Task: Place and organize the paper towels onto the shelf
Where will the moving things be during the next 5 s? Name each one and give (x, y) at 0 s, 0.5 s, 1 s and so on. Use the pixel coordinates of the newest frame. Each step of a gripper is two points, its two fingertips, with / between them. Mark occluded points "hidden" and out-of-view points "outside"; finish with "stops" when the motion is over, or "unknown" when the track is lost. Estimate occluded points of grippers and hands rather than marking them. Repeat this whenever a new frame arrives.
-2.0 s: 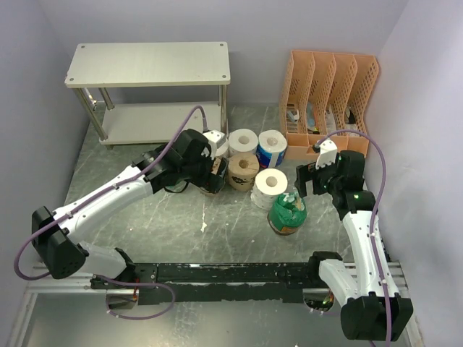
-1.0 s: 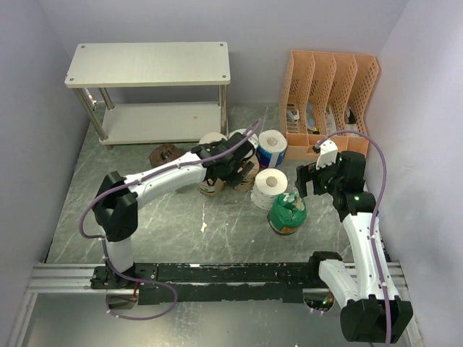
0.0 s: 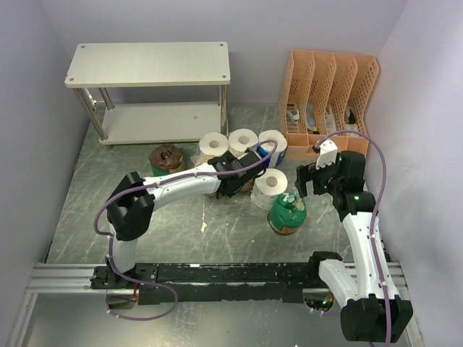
tan paper-wrapped roll: (210, 176) (209, 175) (209, 175) (206, 169) (190, 138) (190, 113) (193, 112) (196, 119) (198, 121) (192, 118) (182, 110)
tan paper-wrapped roll: (243, 171) (243, 171) (243, 171) (243, 171) (243, 171) (243, 171) (243, 171) (243, 171) (248, 171) (253, 172) (257, 171)
left gripper: (217, 189)/(209, 163) (217, 186)/(213, 165) (217, 182)/(215, 165) (211, 176)/(206, 154) (197, 144)/(190, 128) (202, 120)/(194, 106) (203, 117)/(195, 103) (203, 124)/(195, 109) (207, 129)/(200, 117) (203, 138)/(196, 129) (208, 142)/(201, 132)

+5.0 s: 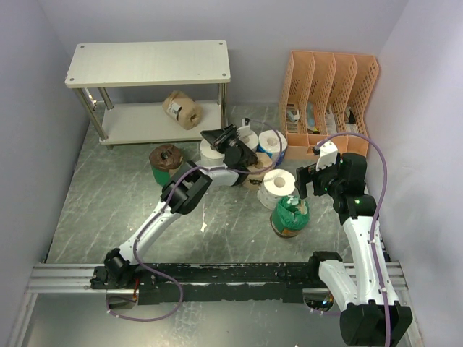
left gripper: (208, 142)/(201, 132) (215, 129)/(207, 117) (217, 124)/(203, 107) (198, 110)/(154, 94) (203, 107)/(181, 97) (202, 154)/(184, 145) (192, 156)/(175, 142) (187, 125)/(174, 114) (190, 118)/(178, 108) (185, 112)/(171, 105) (185, 111)/(172, 106)

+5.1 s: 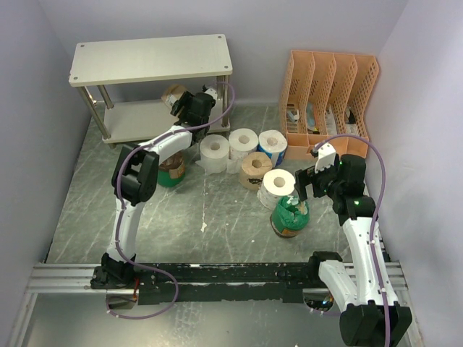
tan paper-wrapped roll: (180, 101) (179, 100) (185, 106) (196, 117) (199, 122) (192, 117) (196, 107) (196, 105) (195, 111) stops
left gripper: (185, 111)/(172, 106) (186, 108)/(171, 104) (189, 113)/(176, 109) (194, 122)/(186, 116) (194, 128)/(191, 118) (188, 126)/(191, 113) (193, 116)/(196, 105) (193, 115)/(194, 101) (192, 120)/(194, 107) (195, 123)/(198, 106) (199, 122)/(201, 100)

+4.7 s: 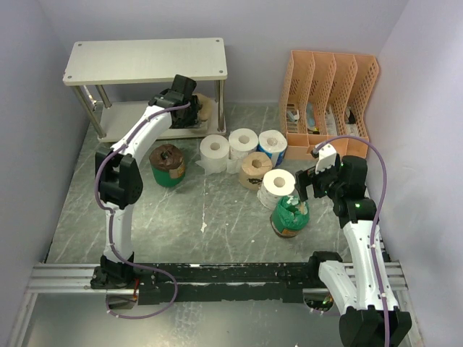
left gripper: (198, 125)/(200, 105) (200, 120)/(202, 96) (184, 124)/(194, 104) (200, 165)/(177, 155) (194, 177)/(172, 162) (186, 182)/(167, 162) (180, 181)/(164, 159) (177, 181)/(162, 155) (178, 179)/(163, 151) (178, 177)/(166, 149) (180, 173)/(167, 146)

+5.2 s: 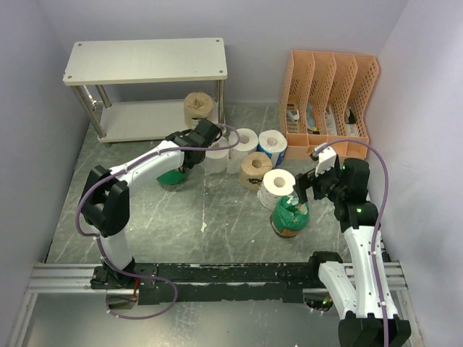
green roll with brown top: (171, 163) (185, 161) (183, 168) (181, 169) (179, 168) (179, 166) (175, 142) (163, 113) (169, 119) stops
left gripper: (182, 171)/(168, 143) (187, 168)/(173, 139) (188, 178)/(175, 148) (188, 180)/(175, 150) (187, 178)/(173, 150) (186, 175)/(172, 148) (182, 154)/(167, 126) (171, 126)/(153, 101) (180, 133)/(160, 106) (186, 137)/(165, 116) (215, 165)/(195, 151)

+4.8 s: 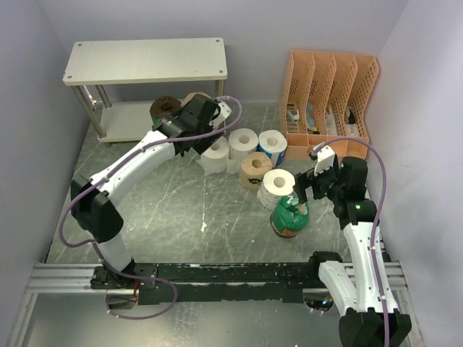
tan paper-wrapped roll: (255, 171) (255, 171) (255, 171) (255, 171) (255, 171) (254, 171) (254, 169) (249, 171) (209, 161) (168, 137) (141, 123)
left gripper: (200, 153)/(178, 140) (224, 169)/(206, 154) (235, 172)/(220, 156) (247, 175)/(235, 157) (250, 180)/(240, 159) (249, 180)/(241, 159) (248, 177)/(242, 160) (243, 176)/(238, 162) (207, 168)/(201, 151) (171, 146)/(163, 132) (148, 132)/(145, 119)
right gripper: (302, 204)/(294, 188) (307, 202)/(302, 186) (317, 197)/(315, 183) (328, 193)/(329, 180) (330, 193)/(331, 180) (328, 194)/(330, 181) stops

